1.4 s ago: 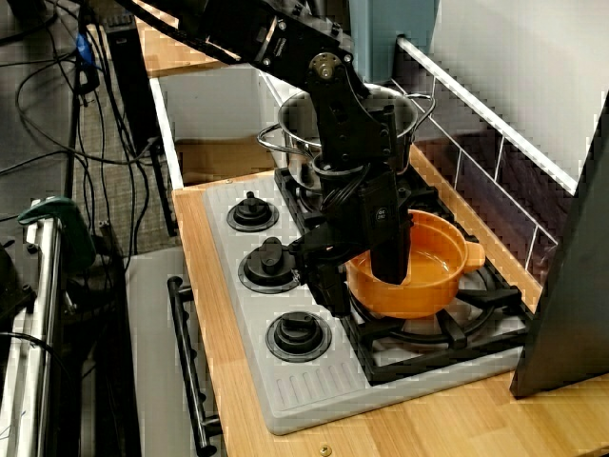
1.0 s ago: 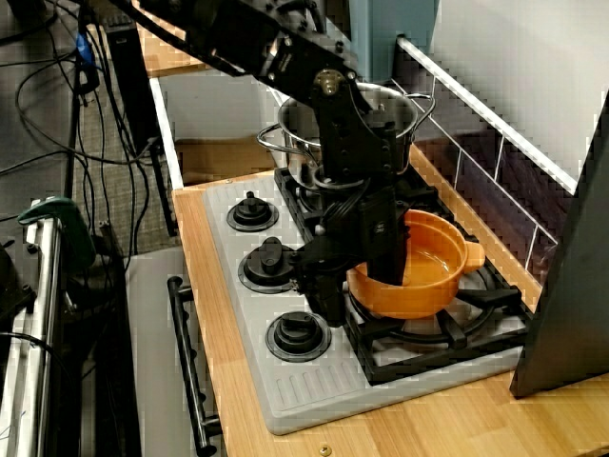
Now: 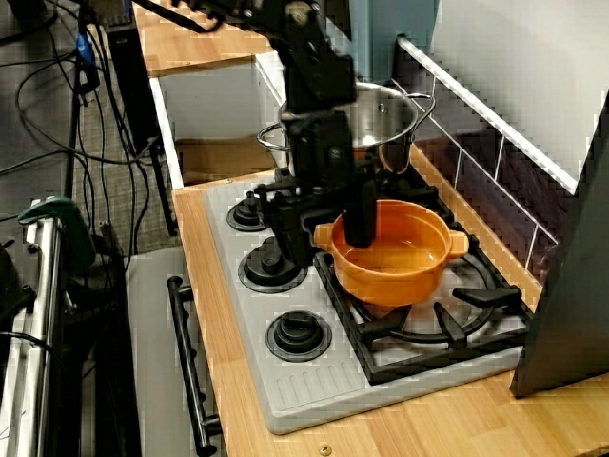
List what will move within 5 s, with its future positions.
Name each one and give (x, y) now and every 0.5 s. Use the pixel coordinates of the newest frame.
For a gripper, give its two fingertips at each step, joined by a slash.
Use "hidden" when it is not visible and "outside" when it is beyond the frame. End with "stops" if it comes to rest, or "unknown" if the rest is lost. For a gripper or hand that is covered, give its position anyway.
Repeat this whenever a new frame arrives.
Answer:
orange two-handled pot: (391, 252) (389, 252) (388, 251) (386, 251) (384, 251) (382, 252) (368, 247) (337, 231) (316, 219) (310, 212) (334, 215)
black robot gripper: (301, 264)/(360, 244) (323, 241)/(381, 222) (346, 219)/(402, 200) (368, 196)/(423, 179) (399, 230)/(450, 214) (408, 269)/(459, 253) (408, 252)/(439, 240) (378, 227)/(401, 217) (357, 209)/(377, 201) (351, 202)/(374, 193) (382, 211)/(403, 200)

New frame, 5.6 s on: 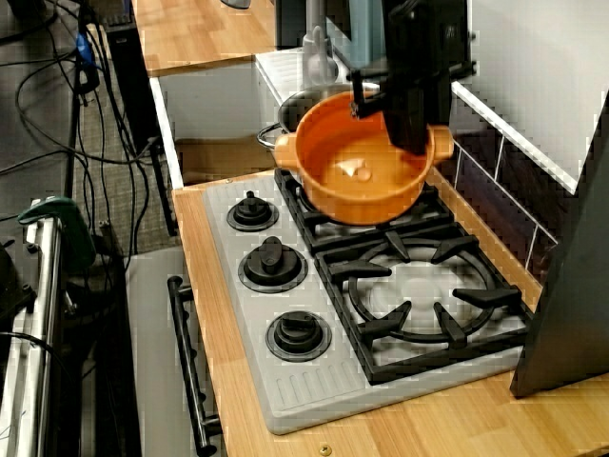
orange two-handled pot: (364, 158) (352, 118) (327, 66) (315, 53) (313, 64) (311, 76) (332, 108) (351, 134) (365, 177) (365, 225) (364, 233)
black robot gripper: (414, 151)/(434, 143) (396, 109)/(417, 101) (366, 50)/(385, 42) (352, 33)/(370, 24) (349, 44)/(367, 33) (345, 54)/(363, 43) (367, 90)/(385, 79) (387, 120)/(405, 109) (404, 165)/(423, 155) (406, 215)/(425, 204) (402, 228)/(424, 216)

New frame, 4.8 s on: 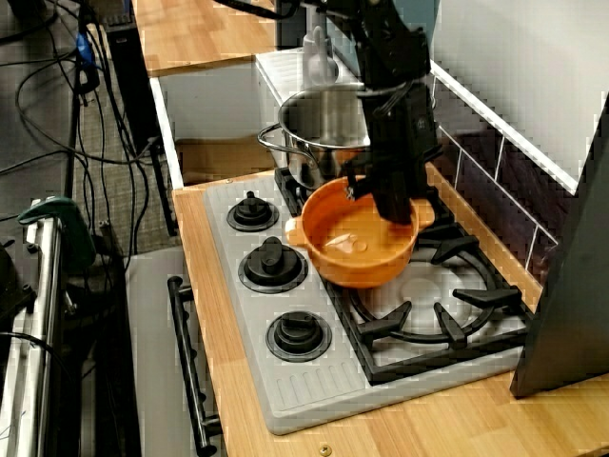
orange two-handled pot: (360, 231) (371, 236) (382, 240) (393, 244) (388, 247) (379, 249) (367, 255) (366, 256) (346, 254) (342, 239) (351, 213)
black robot gripper: (399, 222)/(418, 211) (407, 237)/(434, 224) (415, 252)/(450, 237) (423, 267)/(466, 250) (404, 261)/(454, 242) (379, 249)/(436, 229) (360, 237)/(421, 219) (356, 241)/(417, 221) (370, 243)/(404, 231) (383, 228)/(404, 221) (393, 201)/(415, 195)

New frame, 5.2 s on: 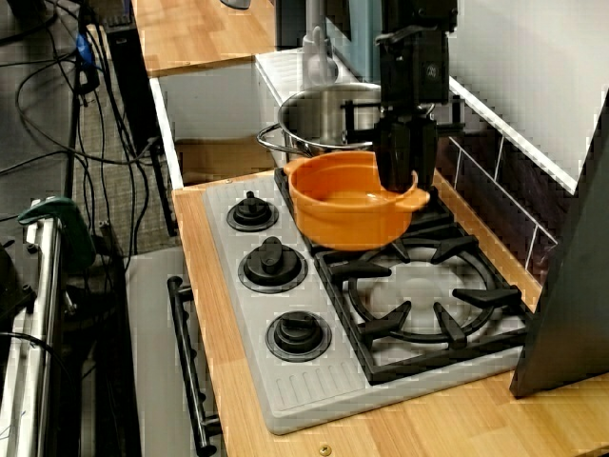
orange two-handled pot: (354, 200) (365, 220) (382, 245) (383, 253) (383, 257) (378, 258) (370, 260) (364, 262) (364, 262) (359, 265) (355, 268)
black robot gripper: (398, 189)/(421, 184) (410, 209)/(432, 204) (422, 233)/(444, 228) (409, 245)/(448, 235) (392, 255)/(447, 238) (385, 252)/(433, 229) (379, 242)/(413, 214) (372, 236)/(395, 202) (355, 242)/(380, 208) (362, 239)/(378, 214) (368, 235)/(377, 220)

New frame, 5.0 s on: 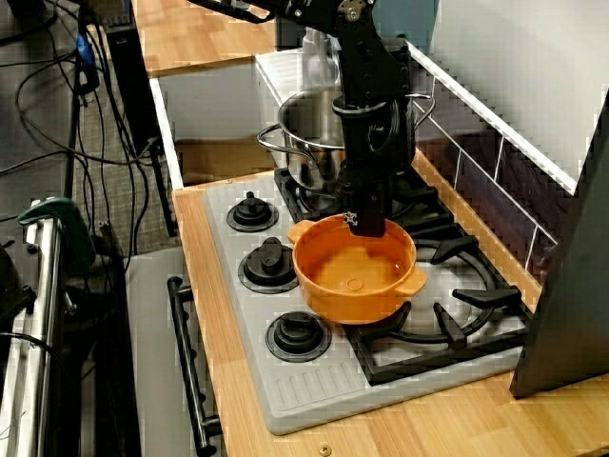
orange two-handled pot: (355, 268) (356, 254) (354, 190) (369, 207) (387, 232) (395, 249) (394, 254) (391, 264) (388, 276) stops
black robot gripper: (368, 235)/(377, 220) (369, 219)/(377, 205) (367, 155)/(376, 142) (382, 170)/(391, 157) (399, 194)/(408, 181) (397, 214)/(410, 197) (380, 222)/(400, 198) (366, 232)/(392, 203) (354, 243)/(385, 208) (344, 260)/(379, 222) (336, 281)/(375, 241)

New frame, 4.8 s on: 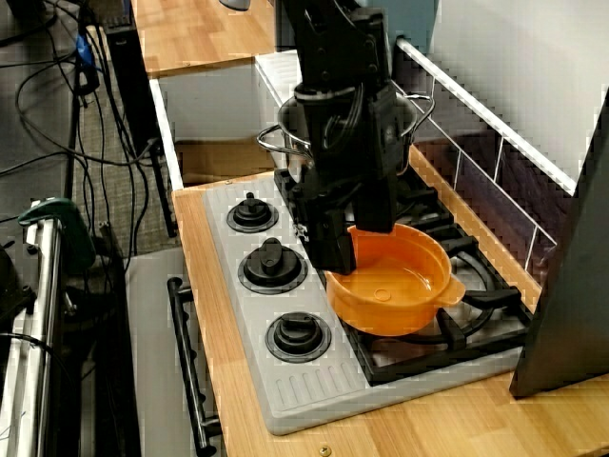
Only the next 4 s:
orange two-handled pot: (388, 277) (388, 277) (388, 277) (388, 277) (390, 276) (393, 266) (393, 234) (394, 210) (396, 186)
black robot gripper: (338, 270)/(376, 229) (334, 298)/(373, 258) (331, 326)/(371, 287) (347, 327)/(375, 297) (358, 325)/(377, 301) (359, 308)/(375, 285) (358, 271)/(374, 249) (357, 245)/(373, 223) (356, 219)/(372, 197)

